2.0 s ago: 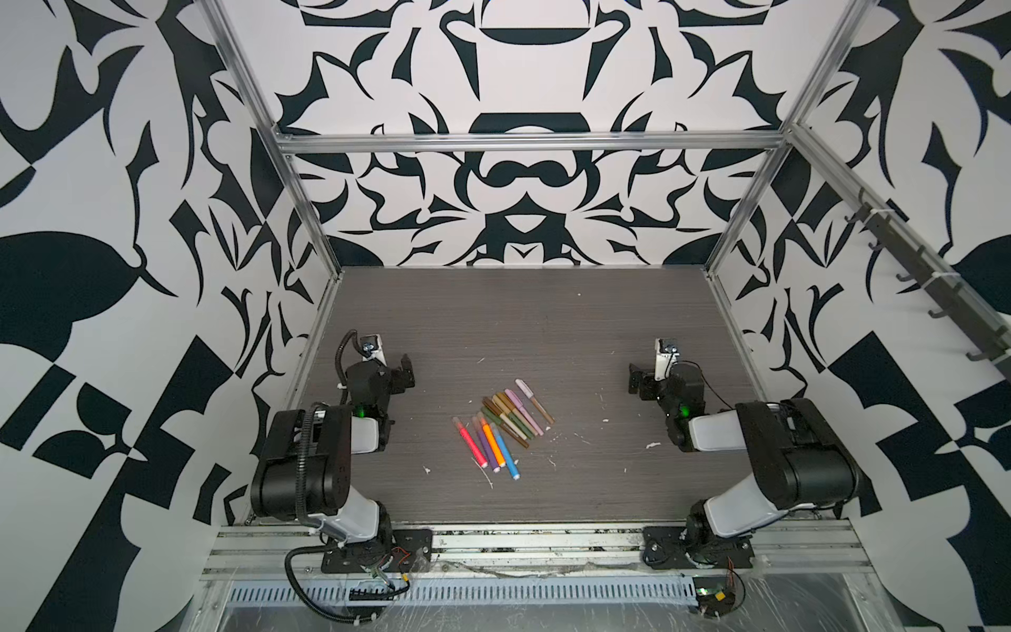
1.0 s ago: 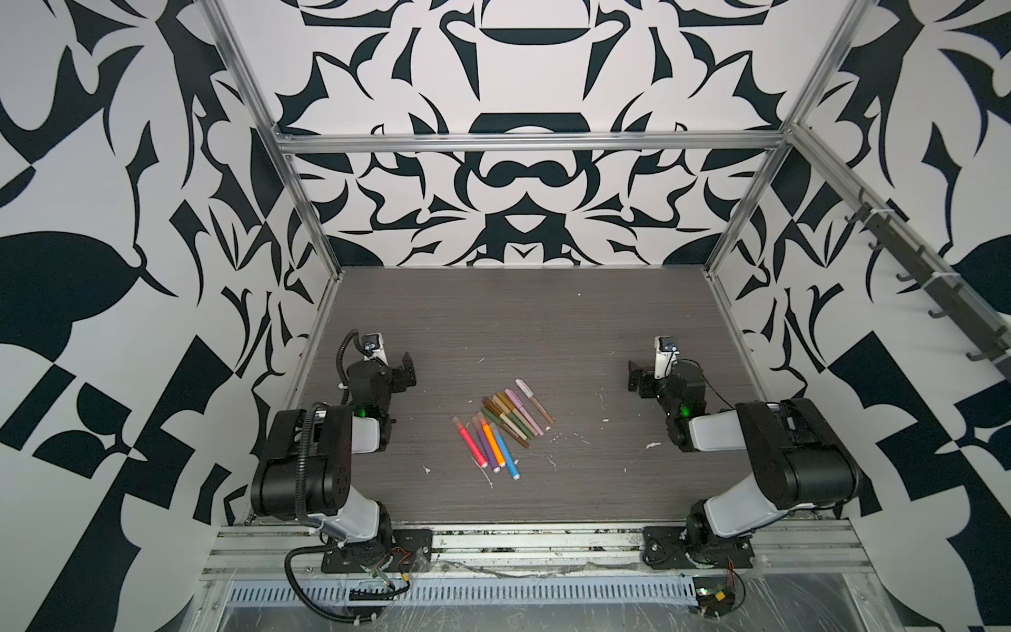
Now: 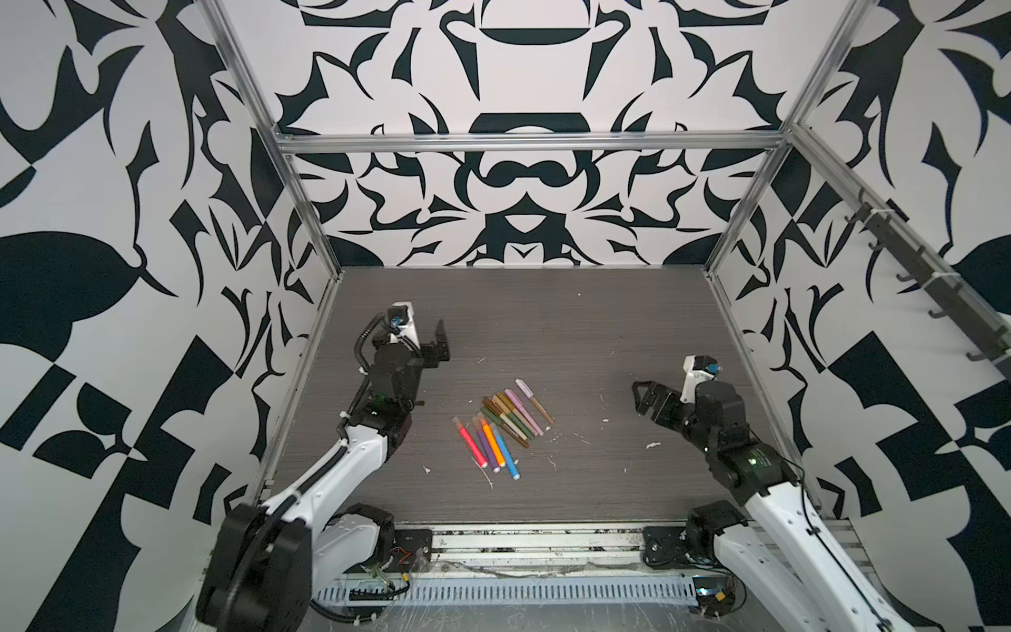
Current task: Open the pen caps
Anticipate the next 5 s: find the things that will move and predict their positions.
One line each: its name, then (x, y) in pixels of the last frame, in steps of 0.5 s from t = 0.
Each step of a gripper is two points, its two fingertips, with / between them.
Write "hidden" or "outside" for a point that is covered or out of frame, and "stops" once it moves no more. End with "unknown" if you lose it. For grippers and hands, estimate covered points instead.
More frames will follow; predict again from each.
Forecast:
tan pen body: (539, 406) (539, 406) (539, 406) (543, 404) (553, 401) (562, 397) (566, 409) (570, 421) (572, 431) (563, 430) (556, 425)
pale pink pen cap: (525, 387) (525, 387) (525, 387) (528, 384) (538, 378) (548, 371) (554, 385) (559, 398) (562, 409) (552, 408) (547, 404)
robot's left gripper: (399, 323)/(442, 321) (447, 369)/(490, 376) (435, 385)/(479, 395) (429, 388)/(473, 398) (435, 392)/(477, 400) (486, 402)/(521, 397) (509, 398)/(539, 392) (509, 398)/(540, 392) (519, 401)/(546, 396) (528, 402)/(553, 397) (544, 401)/(557, 396)
robot's right gripper: (633, 385)/(667, 399) (567, 460)/(598, 447) (538, 415)/(548, 411) (537, 419)/(548, 413) (550, 418)/(552, 417) (568, 415)/(571, 413) (582, 448)/(585, 447) (576, 448)/(579, 448) (579, 456)/(582, 455) (567, 449)/(569, 448) (561, 444)/(564, 443)

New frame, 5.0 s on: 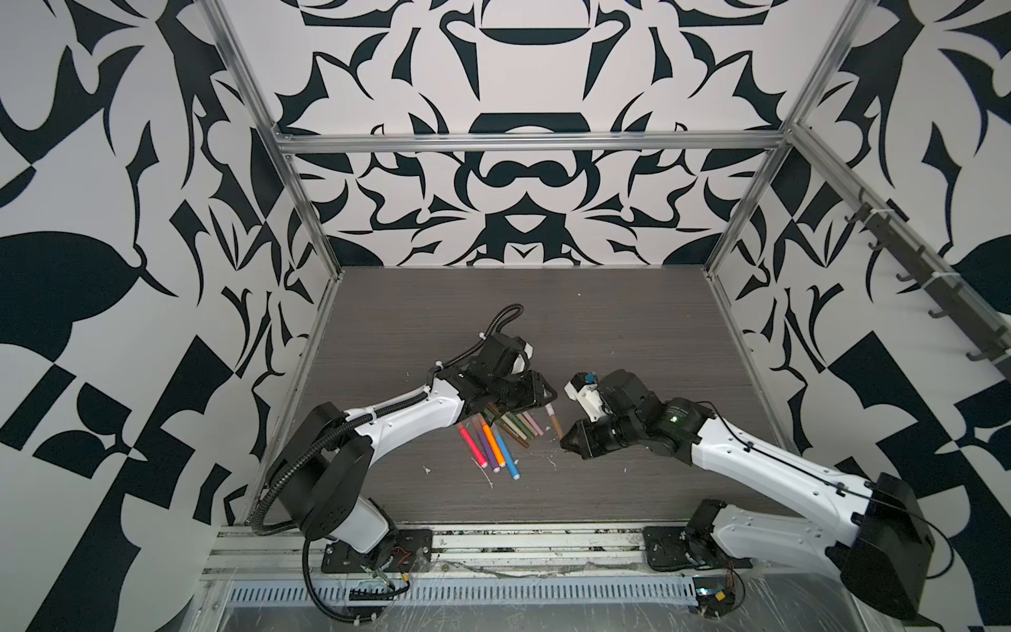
tan pen body: (556, 425) (556, 422) (556, 420) (561, 408) (566, 398) hidden hidden hidden hidden hidden (597, 352)
pale pink pen cap: (547, 404) (550, 401) (551, 400) (556, 387) (552, 375) (515, 372) (478, 368) (450, 365) (455, 364) stops
robot's left gripper: (544, 401)/(557, 396) (557, 397)/(560, 395) (557, 395)/(561, 393) (561, 386)/(565, 385) (561, 368)/(565, 366) (508, 301)/(511, 298) (464, 328)/(468, 326) (448, 366)/(453, 365) (453, 362)/(464, 361) (450, 360)/(468, 358) (471, 310)/(491, 305)
robot's right gripper: (561, 444)/(564, 443) (557, 439)/(567, 437) (553, 440)/(563, 437) (560, 436)/(562, 435) (564, 420)/(566, 419) (556, 450)/(558, 450) (585, 394)/(588, 394) (607, 374)/(610, 374) (601, 362)/(604, 362) (594, 366)/(608, 365) (599, 359)/(614, 360)

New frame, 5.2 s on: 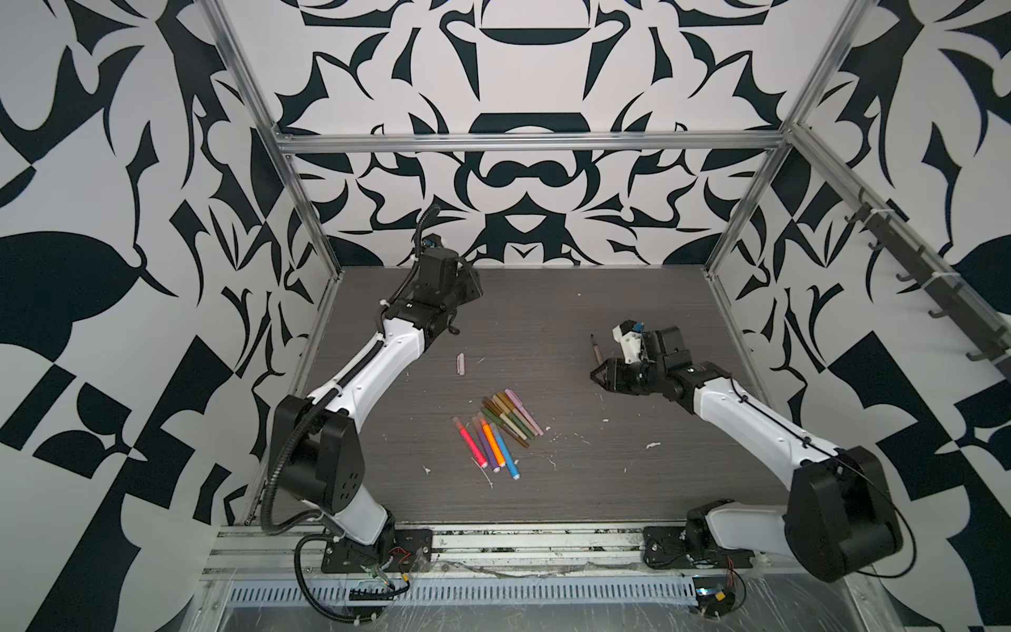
robot's left gripper: (463, 280)/(479, 274) (476, 264)/(491, 255) (476, 284)/(493, 274) (467, 332)/(483, 320) (450, 366)/(470, 357) (436, 378)/(457, 377) stops
robot's right gripper: (591, 375)/(603, 377) (580, 398)/(591, 401) (579, 406)/(601, 408) (547, 422)/(574, 417) (519, 432)/(538, 424) (530, 423)/(543, 416) (534, 423)/(544, 418) (537, 424)/(547, 420) (541, 417)/(551, 412) (537, 420)/(547, 415) (532, 424)/(544, 417)

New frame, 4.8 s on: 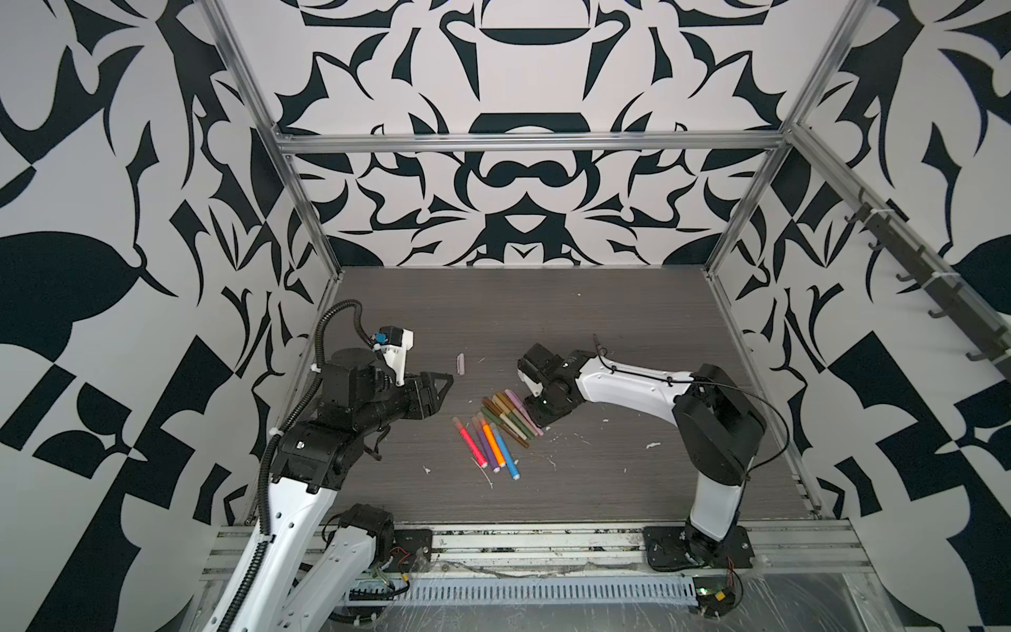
pink pen body: (528, 417) (528, 416) (552, 397) (581, 395) (581, 422) (568, 428) (561, 427) (556, 426) (558, 423) (558, 419) (548, 433)
pink pen cap: (512, 397) (512, 397) (541, 377) (572, 374) (571, 402) (559, 407) (553, 407) (549, 406) (553, 403) (553, 398) (513, 337)
robot's left gripper: (430, 380)/(452, 379) (430, 380)/(452, 380) (434, 381)/(457, 380) (457, 381)/(475, 374) (498, 399)/(515, 389) (535, 404)/(550, 397) (541, 409)/(556, 402) (551, 410)/(559, 407) (558, 407)/(562, 405) (559, 403)/(563, 402) (523, 335)/(526, 333)
robot's right gripper: (533, 421)/(545, 414) (535, 425)/(543, 421) (553, 426)/(556, 424) (590, 412)/(592, 411) (589, 448)/(592, 447) (568, 450)/(571, 449) (561, 448)/(563, 447) (562, 445)/(565, 444) (553, 444)/(568, 440) (551, 438)/(558, 436) (541, 447)/(544, 446)

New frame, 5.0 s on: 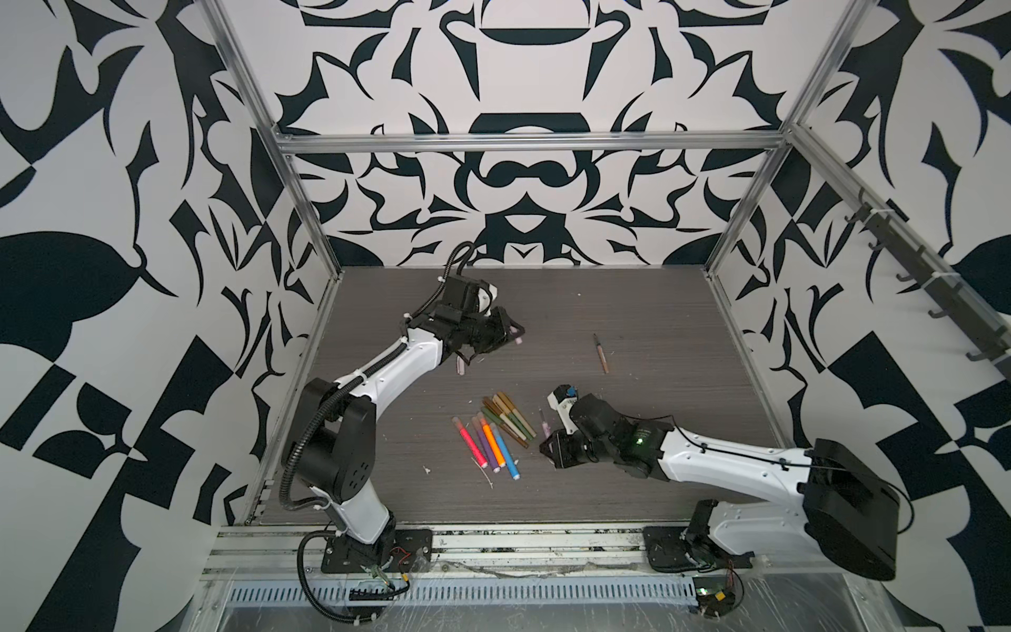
pink pen body: (548, 433) (555, 432) (560, 433) (564, 433) (568, 424) (581, 387) hidden hidden (605, 351) stops
pink pen cap: (513, 337) (444, 360) (435, 365) (448, 363) (447, 363) hidden hidden hidden hidden hidden hidden
robot's left gripper: (523, 336)/(526, 334) (451, 353)/(455, 351) (436, 368)/(440, 366) (444, 362)/(451, 358) (448, 365)/(458, 358) (461, 345)/(475, 348) (449, 374)/(470, 374) (473, 381)/(491, 381) (461, 399)/(480, 401) stops
robot's right gripper: (541, 447)/(544, 446) (547, 447)/(550, 446) (554, 451)/(557, 451) (557, 451)/(560, 450) (559, 440)/(562, 439) (574, 403)/(578, 402) (605, 369)/(609, 368) (611, 363)/(614, 363) (603, 359)/(607, 358) stops

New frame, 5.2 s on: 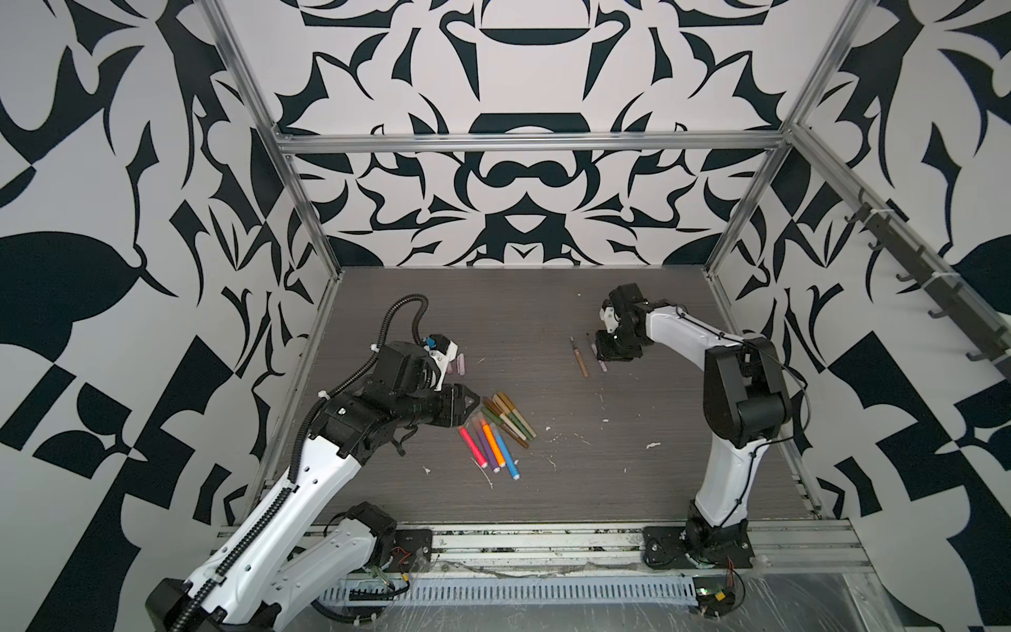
ochre brown pen: (515, 412) (515, 412) (515, 412) (515, 413) (514, 413) (514, 414) (513, 414) (512, 415) (524, 410) (539, 403) (523, 414)
robot's left gripper: (460, 399)/(479, 401) (454, 396)/(473, 398) (443, 392)/(464, 395) (444, 394)/(464, 396) (444, 394)/(465, 396) (444, 394)/(465, 396) (444, 394)/(465, 396) (443, 394)/(466, 396) (444, 394)/(467, 396) (471, 406)/(490, 403) (485, 406)/(503, 401)
robot's right gripper: (596, 357)/(606, 357) (532, 393)/(542, 389) (511, 423)/(521, 418) (521, 424)/(531, 419) (523, 427)/(531, 423) (525, 426)/(532, 422) (524, 429)/(534, 424) (522, 431)/(536, 424) (533, 430)/(536, 429) (544, 425)/(547, 424) (523, 440)/(526, 439)

